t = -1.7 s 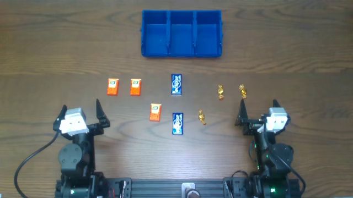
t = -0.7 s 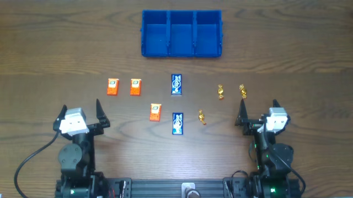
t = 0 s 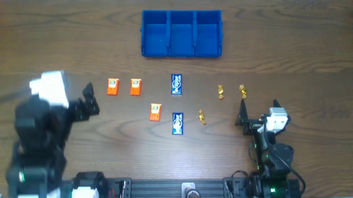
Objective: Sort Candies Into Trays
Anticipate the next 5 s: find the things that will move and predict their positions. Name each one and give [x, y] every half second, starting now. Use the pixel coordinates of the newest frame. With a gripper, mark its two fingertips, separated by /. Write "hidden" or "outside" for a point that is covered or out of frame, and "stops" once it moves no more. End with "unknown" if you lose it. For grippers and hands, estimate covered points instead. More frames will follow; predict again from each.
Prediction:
orange Tic Tac box: [113, 87] [113, 87] [113, 87] [113, 87] [113, 87] [116, 75] [122, 57] hidden [155, 26] [156, 43] [156, 43]
robot's left gripper: [59, 79]/[95, 79] [95, 71]/[121, 72] [107, 81]/[130, 83] [107, 82]/[127, 83] [110, 82]/[123, 83] [112, 81]/[120, 81] [143, 18]/[153, 19] [158, 17]/[167, 17] [151, 16]/[162, 16] [144, 21]/[166, 21] [132, 72]/[156, 73]

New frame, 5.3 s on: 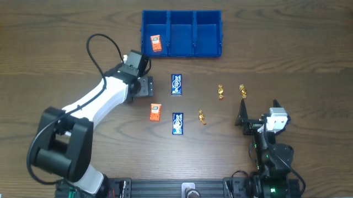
robot's left gripper: [130, 84]/[152, 84] [132, 84]/[151, 84] [136, 84]/[146, 84] [138, 83]/[145, 83] [150, 29]/[159, 29] [155, 21]/[164, 22] [148, 21]/[167, 21] [151, 43]/[176, 45] [150, 109]/[171, 110] [153, 111]/[170, 111] [159, 110]/[166, 110]

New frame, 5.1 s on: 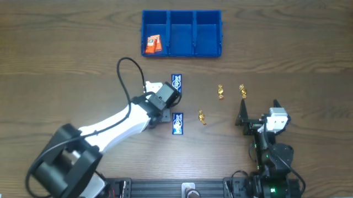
robot's left gripper: [158, 108]/[166, 108] [151, 26]/[161, 25] [148, 20]/[156, 19] [152, 21]/[165, 20] [136, 5]/[161, 3] [33, 46]/[78, 45] [73, 88]/[109, 94] [88, 96]/[118, 103] stops
robot's right gripper: [244, 100]/[273, 100] [244, 100]/[273, 100] [244, 100]/[273, 100] [244, 100]/[273, 100] [244, 100]/[273, 100] [244, 100]/[273, 100] [244, 100]/[273, 100] [244, 100]/[273, 100] [244, 100]/[273, 100] [245, 98]/[275, 97] [221, 86]/[248, 73]

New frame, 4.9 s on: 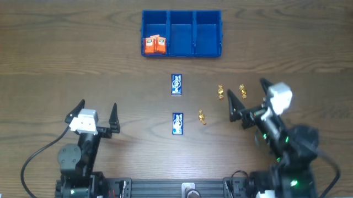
blue Eclipse mint pack: [178, 123] [178, 123] [178, 123] [178, 123] [178, 123] hidden hidden hidden hidden [184, 38] [184, 38]
robot's right gripper: [228, 90]/[258, 79] [180, 93]/[203, 88] [165, 124]/[191, 121] [167, 127]/[189, 125] [174, 125]/[181, 124] [175, 101]/[182, 101] [180, 6]/[188, 6] [178, 18]/[185, 18] [173, 19]/[190, 18] [180, 36]/[202, 35] [170, 84]/[188, 83]

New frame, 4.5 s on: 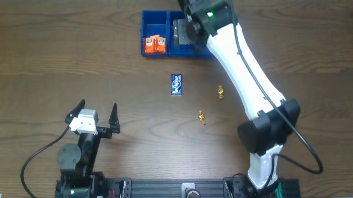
blue Eclipse mint pack: [176, 85] [176, 85] [176, 85] hidden hidden hidden hidden hidden [176, 43] stops
robot's right gripper: [180, 36]/[202, 35] [170, 84]/[188, 83] [169, 86]/[183, 85] [174, 86]/[180, 86] [185, 12]/[193, 13] [178, 20]/[185, 20] [172, 19]/[191, 19] [193, 45]/[218, 44] [188, 111]/[207, 109] [193, 117]/[208, 117] [200, 118]/[203, 118]

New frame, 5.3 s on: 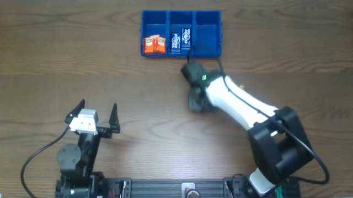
gold-wrapped candy: hidden [221, 92] [221, 92] [221, 92] [221, 92] [221, 92] [221, 92] hidden hidden [203, 35] [199, 32]
robot's right gripper: [200, 106]/[204, 106] [217, 0]/[222, 1] [208, 19]/[213, 20] [201, 25]/[219, 26] [214, 67]/[232, 67] [213, 91]/[229, 91] [218, 92]/[222, 92] [218, 75]/[221, 75] [210, 8]/[214, 8] [197, 23]/[222, 24] [222, 47]/[250, 48]

